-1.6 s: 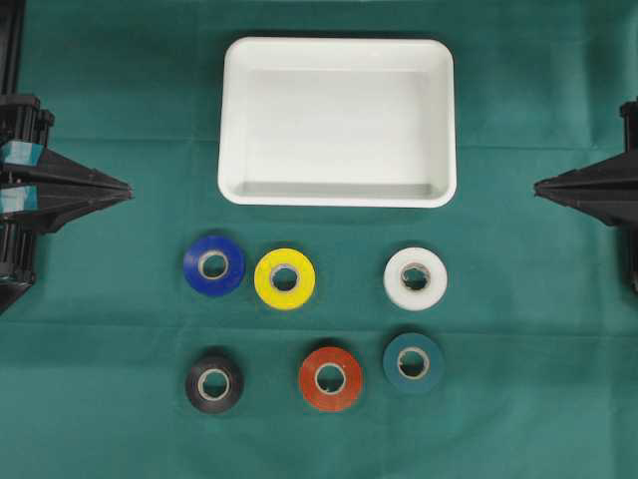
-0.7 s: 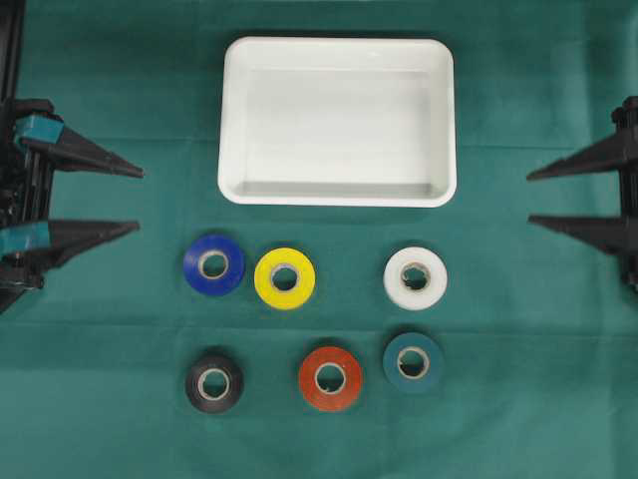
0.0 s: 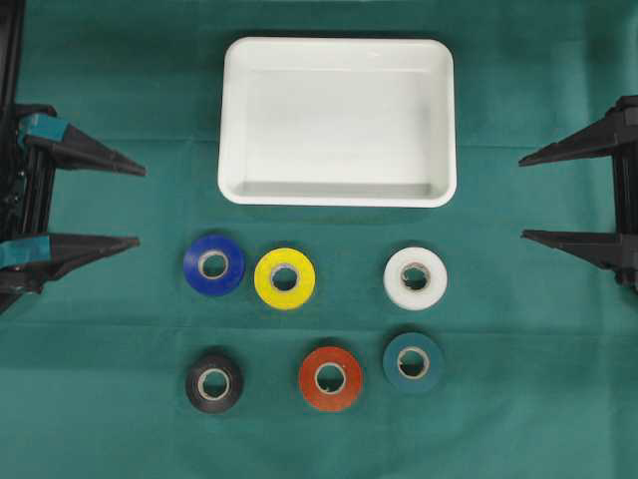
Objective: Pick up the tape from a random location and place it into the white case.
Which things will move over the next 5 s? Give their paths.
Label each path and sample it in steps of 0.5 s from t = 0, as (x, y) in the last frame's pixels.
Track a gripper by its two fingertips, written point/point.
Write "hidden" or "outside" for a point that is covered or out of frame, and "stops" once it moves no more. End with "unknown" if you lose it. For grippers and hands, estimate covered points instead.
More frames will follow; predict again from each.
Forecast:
left gripper: (146, 172)/(140, 242) (173, 204)/(162, 275) (200, 236)/(185, 308) (284, 266)/(270, 339) (348, 287)/(332, 361) (359, 293)/(343, 368) (355, 294)/(339, 371) (353, 294)/(337, 371) (353, 294)/(337, 371) (351, 300)/(337, 373) (348, 308)/(334, 375)
right gripper: (518, 164)/(521, 235) (518, 164)/(521, 235) (517, 164)/(520, 235) (516, 164)/(518, 235) (512, 164)/(514, 235) (508, 166)/(511, 236) (505, 168)/(508, 238) (504, 169)/(507, 239) (502, 170)/(506, 240) (499, 172)/(503, 241) (495, 174)/(499, 242)

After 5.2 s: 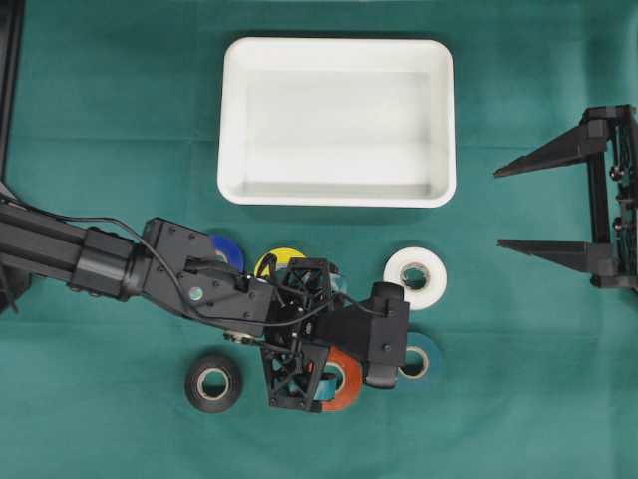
red tape roll: (330, 378) (330, 378) (330, 378) (332, 365) (329, 367) (333, 369) (336, 371) (332, 371) stops
left gripper: (346, 311)/(333, 375) (345, 315)/(332, 377) (345, 315)/(332, 377) (338, 335)/(334, 354) (335, 337)/(331, 355) (339, 337)/(335, 356) (343, 335)/(339, 356) (340, 332)/(336, 354) stops

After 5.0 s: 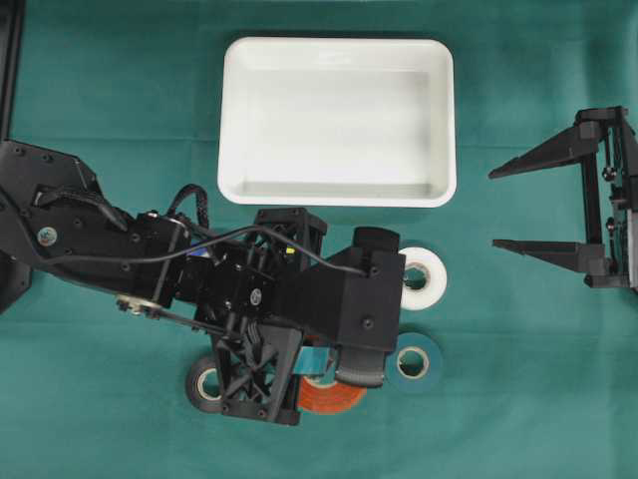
red tape roll: (328, 372) (330, 364) (345, 248) (347, 142) (348, 57) (352, 57) (356, 58) (355, 60) (349, 74) (343, 87) (337, 101)
left gripper: (337, 330)/(332, 354) (338, 322)/(334, 346) (345, 206)/(345, 231) (338, 103)/(343, 126) (332, 21)/(342, 42) (335, 22)/(345, 42) (339, 24)/(349, 43) (338, 27)/(348, 46) (333, 42)/(342, 60) (329, 57)/(337, 74) (324, 74)/(331, 89)

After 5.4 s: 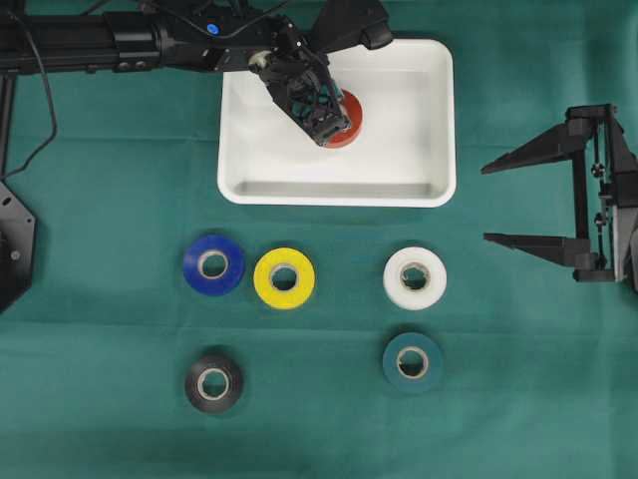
left gripper: (322, 93)/(328, 107) (321, 92)/(330, 112) (320, 91)/(333, 118) (322, 89)/(336, 120) (325, 85)/(343, 118) (325, 107)/(338, 159) (322, 147)/(326, 229) (253, 171)/(256, 241) (183, 172)/(181, 240) (151, 179)/(148, 245) (136, 186)/(133, 249)
right gripper: (480, 171)/(483, 237) (480, 171)/(483, 237) (480, 171)/(483, 237) (481, 170)/(483, 236) (481, 168)/(483, 233) (482, 165)/(484, 231) (483, 162)/(484, 228) (489, 160)/(490, 226) (491, 160)/(491, 226) (491, 160)/(491, 226) (478, 164)/(478, 229)

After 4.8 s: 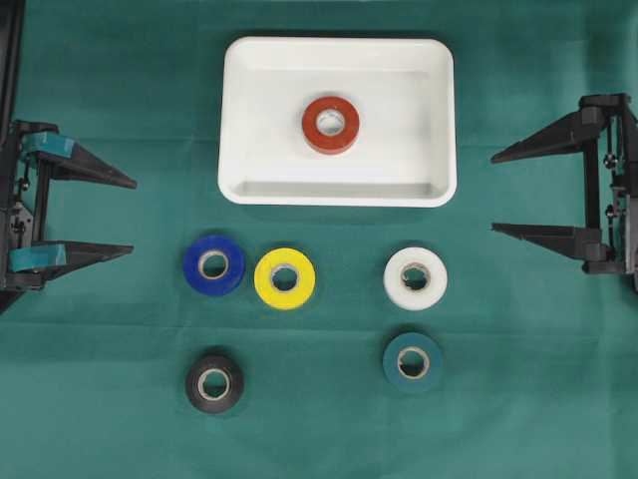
right gripper: (490, 161)/(491, 227) (460, 168)/(460, 232) (373, 179)/(373, 244) (279, 193)/(280, 258) (202, 207)/(204, 271) (199, 216)/(202, 279) (210, 224)/(213, 285) (210, 224)/(213, 285) (210, 224)/(213, 285) (211, 239)/(213, 298) (211, 254)/(213, 308)

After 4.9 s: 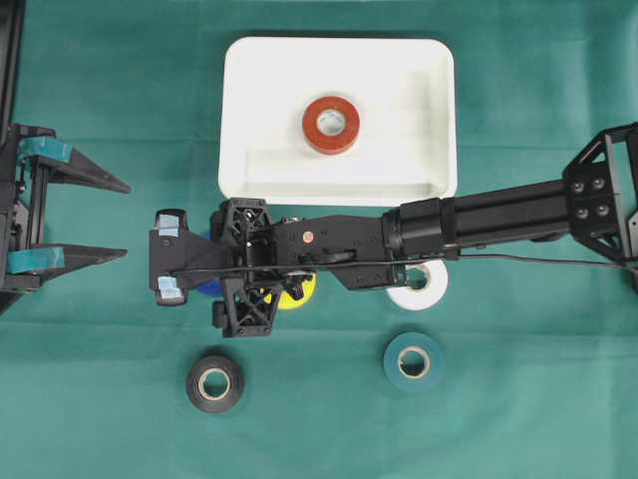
blue tape roll: (213, 265) (213, 265) (213, 265) (211, 268) (208, 264) (206, 253) (206, 240) (204, 228) (201, 224) (200, 223) (208, 223)
right gripper: (211, 251)/(213, 306) (210, 262)/(212, 314) (210, 265)/(211, 313) (210, 277)/(211, 303) (209, 277)/(210, 296) (207, 267)/(208, 287) (207, 256)/(208, 278) (205, 245)/(206, 268) (202, 241)/(203, 265) (201, 240)/(202, 264) (209, 239)/(209, 263)

